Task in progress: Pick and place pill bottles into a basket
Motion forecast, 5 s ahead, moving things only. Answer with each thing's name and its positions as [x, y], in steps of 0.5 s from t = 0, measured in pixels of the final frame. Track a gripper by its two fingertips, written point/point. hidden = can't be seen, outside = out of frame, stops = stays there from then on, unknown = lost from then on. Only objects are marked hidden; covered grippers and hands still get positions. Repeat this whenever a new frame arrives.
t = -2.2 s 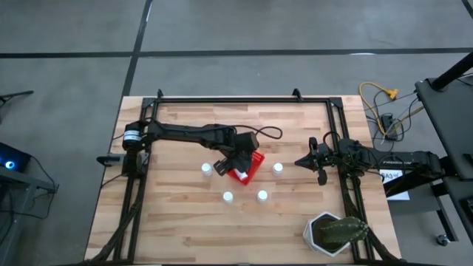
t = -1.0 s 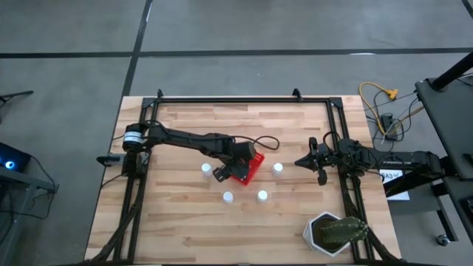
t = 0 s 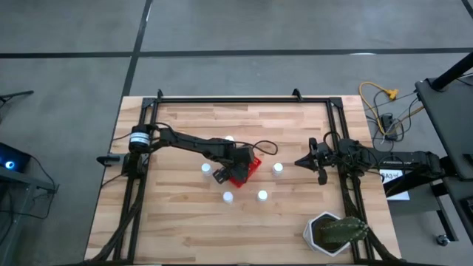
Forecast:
white pill bottle: hidden hidden hidden hidden [246, 166] [253, 152] [257, 137] [257, 129] [254, 123] [248, 114] [231, 112]
robot's left gripper: [244, 165]/[234, 174] [245, 164]/[235, 173] [243, 165]/[235, 172] [241, 167]/[236, 171] [246, 160]/[241, 165] [251, 147]/[247, 153] [257, 128]/[256, 137] [255, 124]/[255, 133] [254, 117]/[254, 126] [245, 109]/[246, 118] [230, 108]/[231, 117]
robot's right gripper: [294, 163]/[294, 163] [294, 163]/[294, 163] [294, 163]/[294, 163] [294, 163]/[294, 163] [294, 163]/[294, 163] [296, 159]/[296, 159] [298, 144]/[298, 144] [283, 126]/[283, 126] [275, 121]/[275, 121] [273, 119]/[273, 119] [264, 115]/[264, 115]

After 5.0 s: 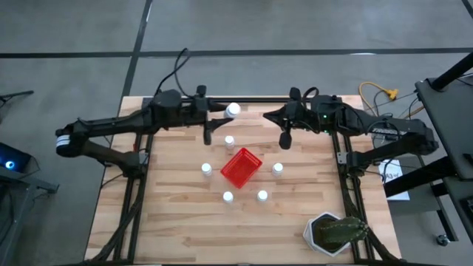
white pill bottle: [231, 112] [222, 110] [223, 110] [223, 110] [223, 110] [227, 117] [231, 131] [232, 131] [235, 135] stops
robot's left gripper: [230, 108]/[231, 117] [222, 107]/[224, 115] [223, 107]/[224, 116] [223, 107]/[224, 116] [223, 107]/[224, 116] [226, 115]/[227, 124] [231, 127]/[231, 135] [231, 128]/[231, 136] [234, 132]/[234, 140] stops
robot's right gripper: [264, 115]/[264, 115] [255, 110]/[256, 108] [249, 108]/[254, 98] [240, 115]/[247, 99] [240, 118]/[245, 100] [250, 123]/[253, 105] [253, 132]/[255, 112] [247, 137]/[248, 117] [245, 139]/[246, 120] [243, 142]/[244, 123] [242, 141]/[243, 123]

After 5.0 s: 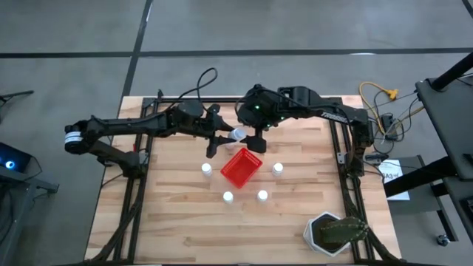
robot's left gripper: [236, 132]/[236, 139] [236, 132]/[236, 139] [236, 132]/[236, 139] [237, 131]/[236, 139] [237, 131]/[236, 139] [236, 132]/[236, 139] [236, 133]/[235, 140] [235, 133]/[235, 140] [236, 132]/[235, 140] [235, 127]/[235, 141] [224, 121]/[226, 135]
robot's right gripper: [242, 141]/[243, 123] [239, 143]/[241, 124] [239, 142]/[240, 125] [239, 142]/[240, 129] [239, 142]/[240, 131] [239, 142]/[240, 131] [239, 142]/[240, 131] [239, 139]/[240, 132] [239, 139]/[240, 132] [241, 140]/[241, 133] [247, 148]/[247, 141]

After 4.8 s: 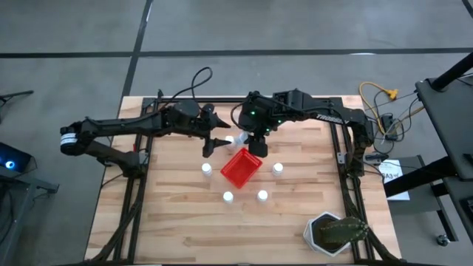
white pill bottle: [243, 137] [244, 146] [245, 154] [241, 146] [236, 139] hidden hidden hidden hidden hidden hidden
robot's left gripper: [230, 127]/[230, 141] [218, 112]/[221, 126] [218, 111]/[221, 126] [218, 112]/[222, 126] [216, 111]/[220, 125] [215, 110]/[220, 124] [205, 103]/[211, 117] [192, 114]/[196, 127] [184, 119]/[186, 132] [186, 130]/[187, 143] [190, 137]/[191, 146]
robot's right gripper: [246, 142]/[246, 135] [250, 153]/[250, 147] [247, 156]/[247, 150] [243, 147]/[244, 141] [242, 151]/[243, 145] [245, 155]/[246, 149] [241, 155]/[242, 149] [242, 156]/[243, 150] stops

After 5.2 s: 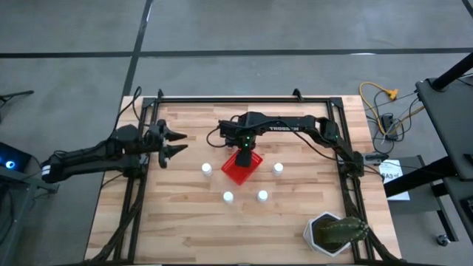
robot's left gripper: [190, 139]/[191, 147] [192, 146]/[192, 154] stops
robot's right gripper: [244, 156]/[245, 151] [243, 156]/[245, 151] [243, 156]/[245, 151] [243, 157]/[245, 150] [244, 157]/[245, 150] [244, 157]/[246, 150] [243, 159]/[246, 149] [244, 159]/[247, 145] [253, 160]/[255, 144] [267, 175]/[269, 160] [267, 174]/[269, 159]

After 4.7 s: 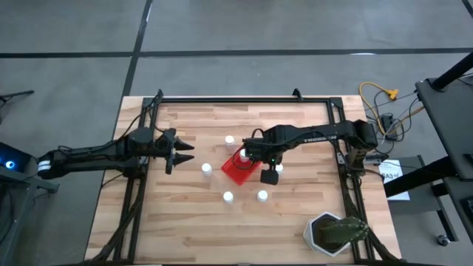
robot's left gripper: [194, 149]/[194, 157] [195, 144]/[196, 152] [204, 142]/[205, 152] [209, 141]/[210, 151] [210, 139]/[211, 149] [210, 139]/[211, 149] [204, 144]/[204, 154] [199, 147]/[199, 155] [198, 152]/[197, 160] [200, 153]/[199, 161] [198, 153]/[197, 155]
robot's right gripper: [267, 175]/[269, 160] [267, 173]/[269, 158] [267, 168]/[271, 153] [267, 168]/[271, 153] [268, 168]/[271, 153] [272, 169]/[275, 154] [278, 171]/[282, 156] stops

